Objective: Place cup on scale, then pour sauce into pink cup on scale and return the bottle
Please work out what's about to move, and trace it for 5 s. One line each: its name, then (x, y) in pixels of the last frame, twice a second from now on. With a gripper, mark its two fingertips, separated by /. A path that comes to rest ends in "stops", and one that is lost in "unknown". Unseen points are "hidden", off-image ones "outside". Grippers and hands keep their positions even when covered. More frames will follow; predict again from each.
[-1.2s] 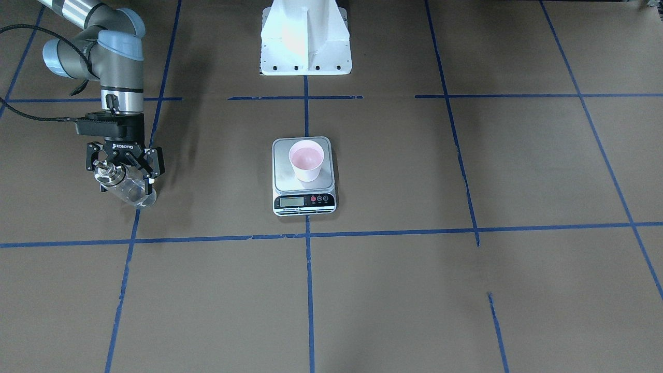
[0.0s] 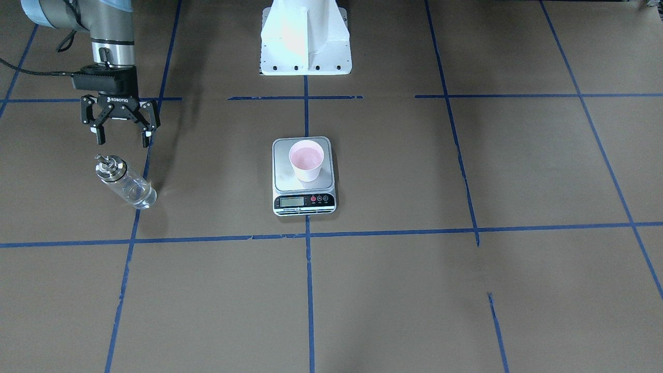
robot's right gripper: (145, 147)/(104, 144) (141, 110)/(98, 103) (120, 88)/(73, 83) (62, 103)/(8, 105) outside outside outside outside outside outside outside

